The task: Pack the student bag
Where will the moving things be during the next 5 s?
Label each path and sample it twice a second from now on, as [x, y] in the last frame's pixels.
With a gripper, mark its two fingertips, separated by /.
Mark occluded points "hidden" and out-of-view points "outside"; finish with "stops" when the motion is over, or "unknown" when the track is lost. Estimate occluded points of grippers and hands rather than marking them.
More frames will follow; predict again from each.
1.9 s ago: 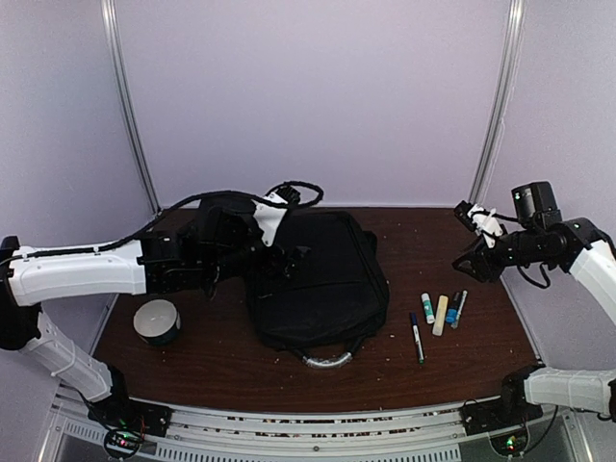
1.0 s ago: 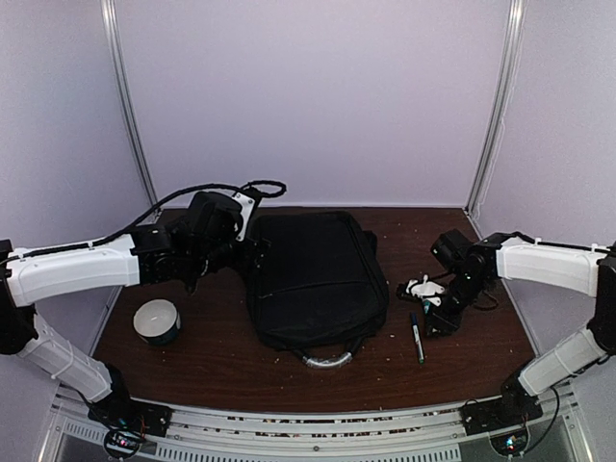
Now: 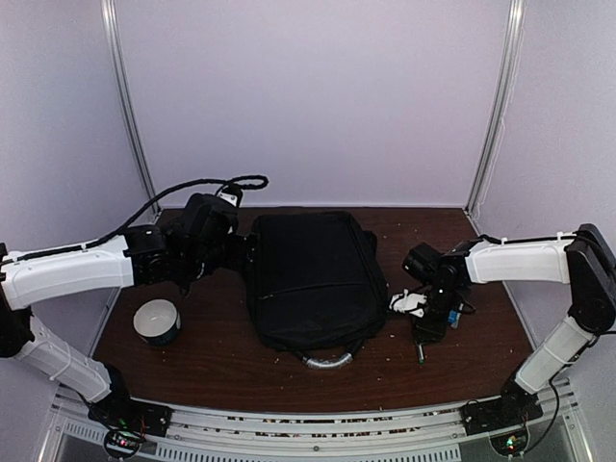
white marker with blue cap: [417, 337] [417, 337] [416, 336] [416, 334] [418, 332] [422, 300] [406, 288] [399, 291] [377, 298] [352, 306] [332, 298]
robot's left gripper: [217, 233]/[256, 242] [224, 223]/[263, 236] [241, 221]/[278, 237] [249, 214]/[285, 232] [251, 216]/[286, 235] [265, 228]/[295, 254] [298, 262]/[313, 289] [304, 268]/[312, 292] [308, 264]/[309, 265] stops
robot's right gripper: [420, 343]/[425, 324] [415, 349]/[421, 330] [415, 349]/[420, 335] [426, 346]/[429, 338] [434, 342]/[435, 338] [438, 314]/[440, 311] [420, 303]/[422, 300] [412, 305]/[414, 302] [390, 307]/[391, 304] [362, 317]/[364, 317] [342, 311]/[344, 313]

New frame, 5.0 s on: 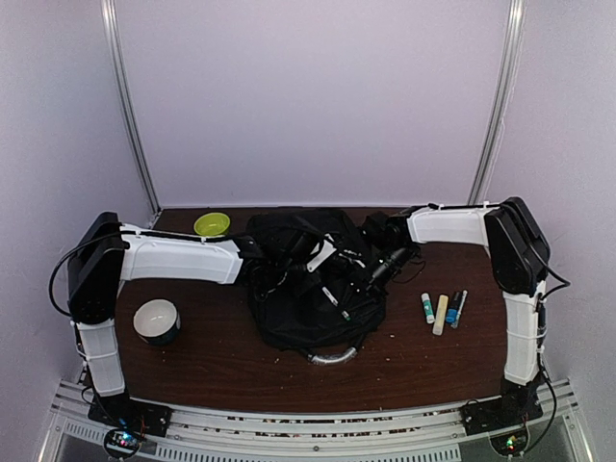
black backpack: [315, 279] [315, 282] [319, 286] [325, 294] [323, 297] [322, 298] [322, 297] [323, 296] [324, 298] [321, 295] [319, 293]
white marker with blue cap: [331, 297] [329, 278] [331, 280] [338, 291] [338, 295] hidden hidden hidden hidden hidden hidden
robot's left gripper: [311, 268]/[312, 269] [311, 270]/[312, 271] [318, 276]/[319, 277] [321, 281]/[321, 282] [320, 284]/[320, 285] [320, 285]/[321, 286] [319, 281]/[320, 282] [321, 278]/[322, 279] [322, 282]/[322, 283] [319, 280]/[319, 280] [317, 275]/[318, 276]
robot's right gripper: [341, 309]/[343, 310] [328, 280]/[335, 285] [364, 272]/[365, 272] [372, 310]/[372, 309] [347, 318]/[347, 317] [340, 319]/[340, 318] [336, 290]/[336, 289] [340, 291]/[340, 290] [332, 308]/[332, 307] [325, 303]/[325, 302] [335, 286]/[336, 285]

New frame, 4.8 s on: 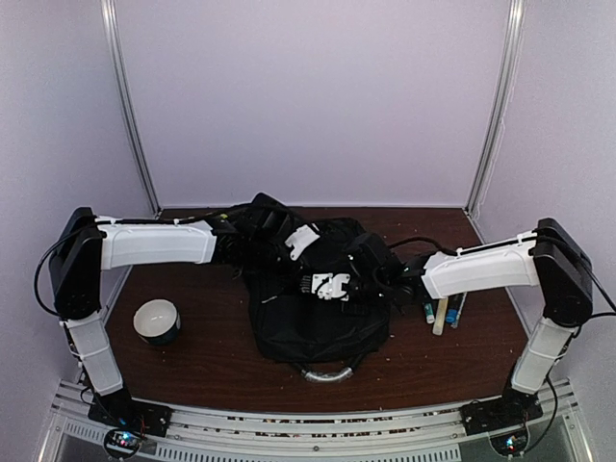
green and white glue stick: [427, 308] [427, 308] [427, 308] [427, 308] [427, 308] [427, 308] [427, 308] [427, 308] [421, 309] [409, 311] [409, 309]
robot's left gripper: [315, 275]/[315, 276] [321, 277]/[321, 277] [307, 269]/[328, 296] [308, 267]/[334, 296] [287, 253]/[312, 280] [288, 248]/[315, 280] [284, 247]/[314, 276] [277, 242]/[309, 270] [272, 236]/[306, 263] stops
robot's right gripper: [331, 292]/[331, 291] [346, 295]/[347, 287] [381, 312]/[381, 301] [403, 291]/[406, 281] [406, 288]/[409, 278] [440, 283]/[446, 274] [445, 303]/[452, 295] [432, 302]/[439, 295] [421, 313]/[428, 305] [408, 317]/[413, 307] [418, 322]/[422, 311]

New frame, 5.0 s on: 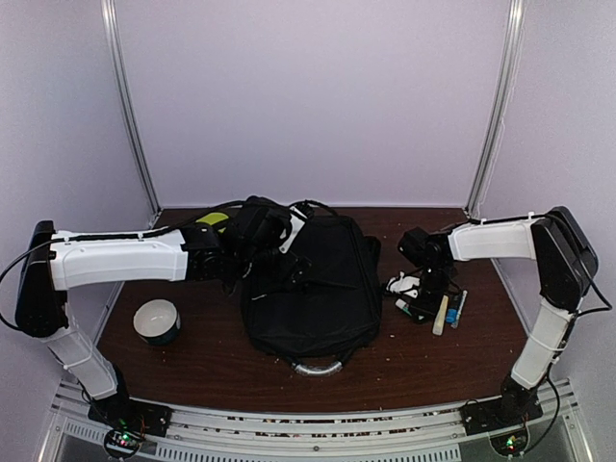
green and white glue stick: [409, 309] [408, 307] [412, 297] [401, 279] [383, 282] [365, 285] [347, 286] [330, 287] stops
robot's left gripper: [271, 235]/[305, 263] [271, 236]/[304, 264] [273, 238]/[303, 268] [282, 262]/[295, 289] [284, 274]/[291, 289] [290, 275]/[291, 277] [297, 275]/[298, 276] [298, 276]/[299, 277] [299, 277]/[300, 278] [300, 279]/[301, 280] [302, 282]/[303, 283]
robot's right gripper: [419, 322]/[422, 311] [418, 315]/[423, 307] [420, 305]/[424, 300] [410, 286]/[413, 282] [391, 295]/[394, 292] [367, 304]/[369, 302] [343, 307]/[347, 307] [327, 287]/[335, 290] [348, 274]/[354, 274] [356, 295]/[356, 294] [340, 306]/[340, 306]

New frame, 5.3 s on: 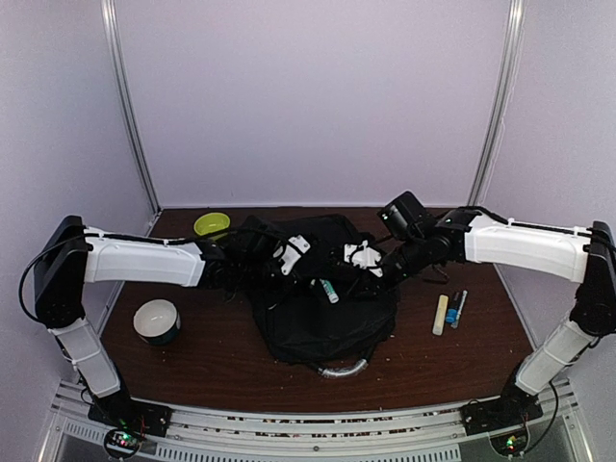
green and white glue stick: [328, 290] [328, 290] hidden hidden hidden [323, 267] stops
robot's right gripper: [350, 297]/[350, 295] [353, 303]/[353, 301] [340, 307]/[340, 306] [330, 302]/[330, 301] [324, 281]/[325, 280] [329, 281]/[330, 276] [349, 291]/[350, 282] [439, 295]/[443, 287] [469, 313]/[474, 307] [463, 307]/[469, 302] [451, 292]/[457, 286]

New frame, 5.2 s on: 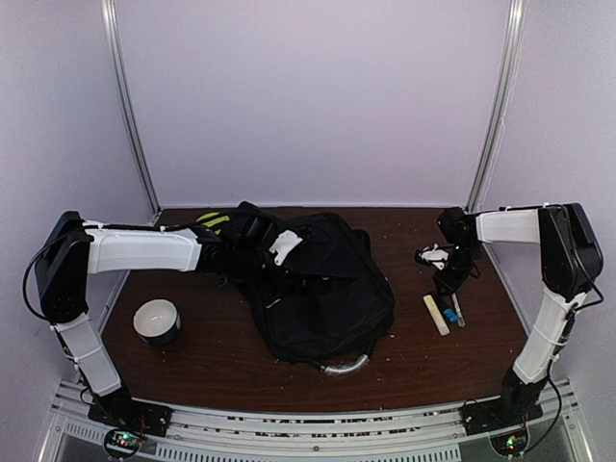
thin white pen with clear cap: [457, 307] [457, 307] [457, 307] [458, 309] [460, 311] [464, 319] [465, 320] [469, 311] [432, 309] [392, 307] [355, 305]
robot's right gripper: [440, 294]/[445, 288] [435, 288]/[441, 282] [456, 303]/[465, 295] [457, 309]/[466, 302] [460, 316]/[468, 308] [464, 325]/[473, 316] [469, 336]/[477, 327] [478, 323]/[482, 320] [474, 297]/[477, 294] [407, 288]/[409, 285] [367, 321]/[369, 320]

